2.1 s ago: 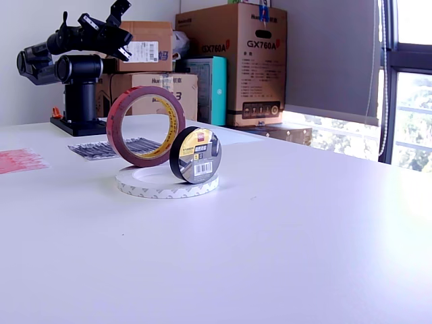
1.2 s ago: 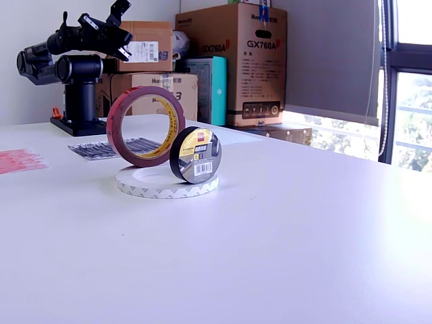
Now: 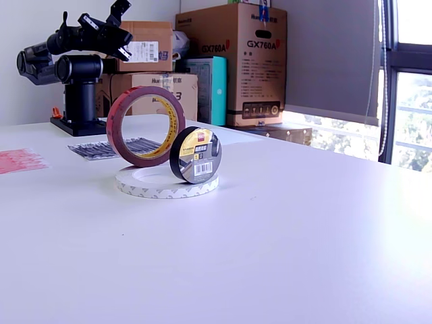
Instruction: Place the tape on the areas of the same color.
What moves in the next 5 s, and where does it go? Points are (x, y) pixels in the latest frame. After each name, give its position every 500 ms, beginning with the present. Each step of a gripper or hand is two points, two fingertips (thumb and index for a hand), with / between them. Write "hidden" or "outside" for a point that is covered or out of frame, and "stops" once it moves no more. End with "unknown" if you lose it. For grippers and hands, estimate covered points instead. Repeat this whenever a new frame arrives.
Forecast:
black robot gripper: (131, 36)/(129, 40) (132, 23)/(130, 27) (132, 10)/(130, 13) (133, 0)/(131, 3) outside outside outside (166, 26)/(163, 30) (169, 28)/(167, 32) (166, 28)/(163, 32) (168, 19)/(165, 23)

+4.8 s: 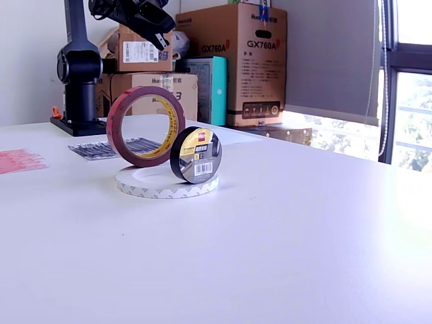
black robot gripper: (175, 24)/(172, 28) (157, 11)/(155, 16) (136, 8)/(134, 12) (150, 10)/(147, 14) (164, 11)/(161, 16) (184, 12)/(181, 16) (206, 21)/(203, 25) (206, 34)/(203, 38) (199, 43)/(196, 47) (193, 47)/(189, 51) (191, 34)/(188, 38)

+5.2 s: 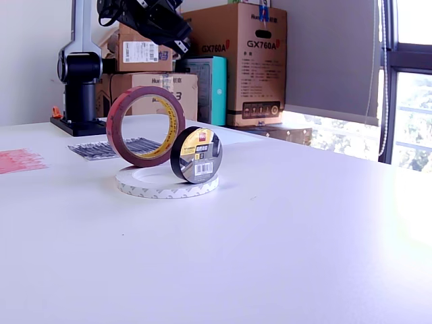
black robot gripper: (190, 29)/(187, 33) outside (149, 8)/(152, 8) (134, 23)/(137, 23) (128, 42)/(132, 42) (124, 56)/(129, 56) (127, 57)/(132, 57) (136, 51)/(141, 51) (145, 45)/(149, 45) (151, 51)/(156, 51) (155, 75)/(160, 75)

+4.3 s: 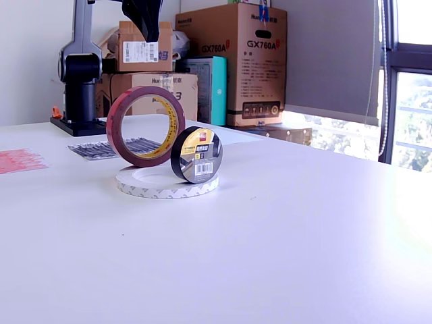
red tape roll: (146, 126) (146, 126) (146, 126) (141, 134) (133, 148) (130, 153) stops
black robot gripper: (150, 42)/(155, 41) (154, 66)/(159, 65) (157, 90)/(163, 89) (159, 93)/(165, 93) (159, 84)/(165, 83) (149, 68)/(154, 67) (103, 99)/(109, 99) (88, 126)/(100, 126) (85, 131)/(103, 132) (82, 136)/(106, 138) (81, 141)/(108, 143)

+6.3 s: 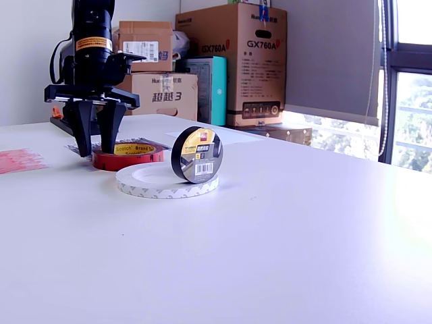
red tape roll: (128, 157) (128, 157) (129, 157) (130, 157) (117, 121) (90, 96) (20, 114) (2, 136) (4, 144) (5, 149) (6, 154)
black tape roll: (196, 155) (197, 155) (198, 155) (198, 155) (206, 157) (212, 158) stops
white tape roll: (167, 180) (168, 180) (168, 181) (168, 181) (171, 184) (174, 186) stops
black robot gripper: (85, 156)/(108, 156) (88, 157)/(108, 157) (92, 159)/(108, 158) (95, 160)/(108, 159) (83, 125)/(95, 125) (58, 98)/(69, 99) (0, 104)/(8, 105) outside outside outside outside

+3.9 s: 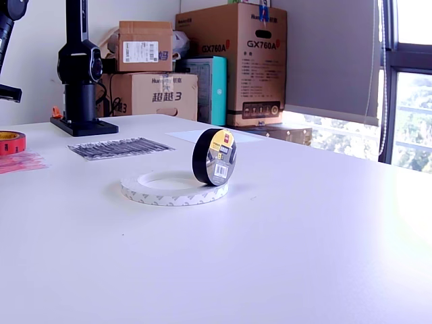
red tape roll: (3, 143) (5, 148) (6, 153) (7, 157) stops
black robot gripper: outside outside outside outside outside (17, 32)/(49, 47) (56, 26)/(88, 43) (113, 23)/(128, 46) (163, 24)/(153, 56) (160, 15)/(154, 50) (158, 7)/(155, 45)
person's hand: outside outside outside outside (402, 108)/(408, 115) (386, 122)/(392, 128) (381, 108)/(384, 114) (369, 101)/(369, 109) (348, 105)/(350, 114) (365, 117)/(369, 125) (383, 130)/(387, 136)

